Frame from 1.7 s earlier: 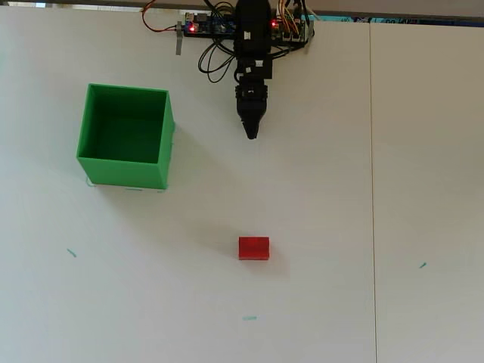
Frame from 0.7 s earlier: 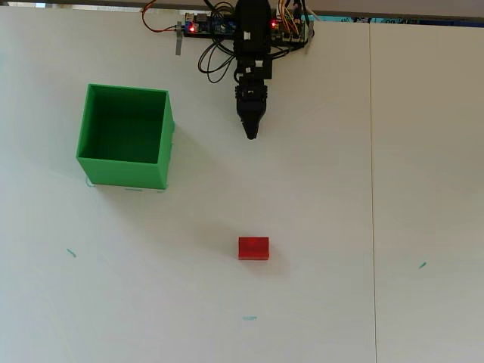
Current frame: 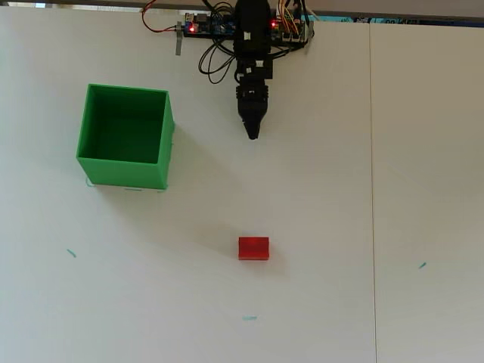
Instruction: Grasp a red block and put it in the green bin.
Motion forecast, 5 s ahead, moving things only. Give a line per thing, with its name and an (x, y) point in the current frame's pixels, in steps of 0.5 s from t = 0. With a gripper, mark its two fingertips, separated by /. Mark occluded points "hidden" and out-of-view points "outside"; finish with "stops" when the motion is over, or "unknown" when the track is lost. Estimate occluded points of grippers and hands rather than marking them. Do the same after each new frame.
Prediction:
black robot gripper: (253, 138)/(253, 136) (251, 140)/(251, 138) (249, 142)/(249, 140) (251, 185)/(251, 182) (253, 206)/(252, 203) (254, 220)/(253, 216) (256, 233)/(255, 229) (247, 240)/(246, 234) (234, 246)/(234, 238) (231, 250)/(232, 240) (239, 252)/(240, 240)

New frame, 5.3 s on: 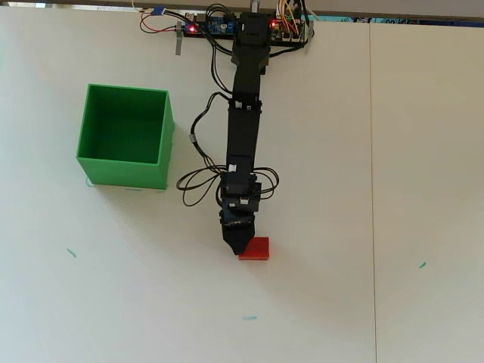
red block: (254, 248) (254, 248) (254, 248) (254, 248) (254, 248) (254, 248) (235, 223) (186, 169) (151, 129) (148, 117) (145, 121)
black robot gripper: (238, 253)/(239, 240) (239, 255)/(240, 240) (233, 257)/(234, 240) (230, 257)/(232, 240) (247, 260)/(247, 239) (249, 264)/(249, 240) (228, 234)/(229, 216) (175, 174)/(181, 162) (137, 131)/(147, 121) (133, 118)/(143, 110) (129, 110)/(140, 103)

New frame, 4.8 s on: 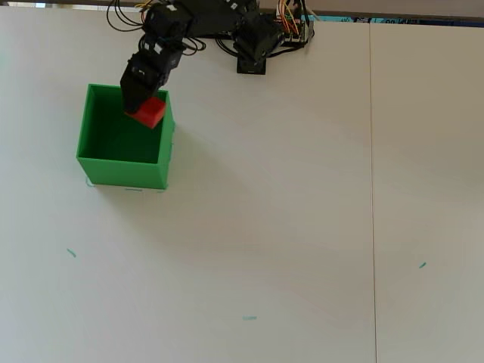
red block: (146, 110) (144, 136) (143, 161) stops
black robot gripper: (130, 111)/(141, 104) (128, 108)/(140, 101) (126, 105)/(139, 99) (160, 65)/(168, 65) (214, 72)/(219, 69) (233, 87)/(237, 83) (237, 123)/(246, 116) (236, 140)/(246, 129) (241, 139)/(248, 131) (245, 138)/(250, 133) (248, 138)/(251, 135)

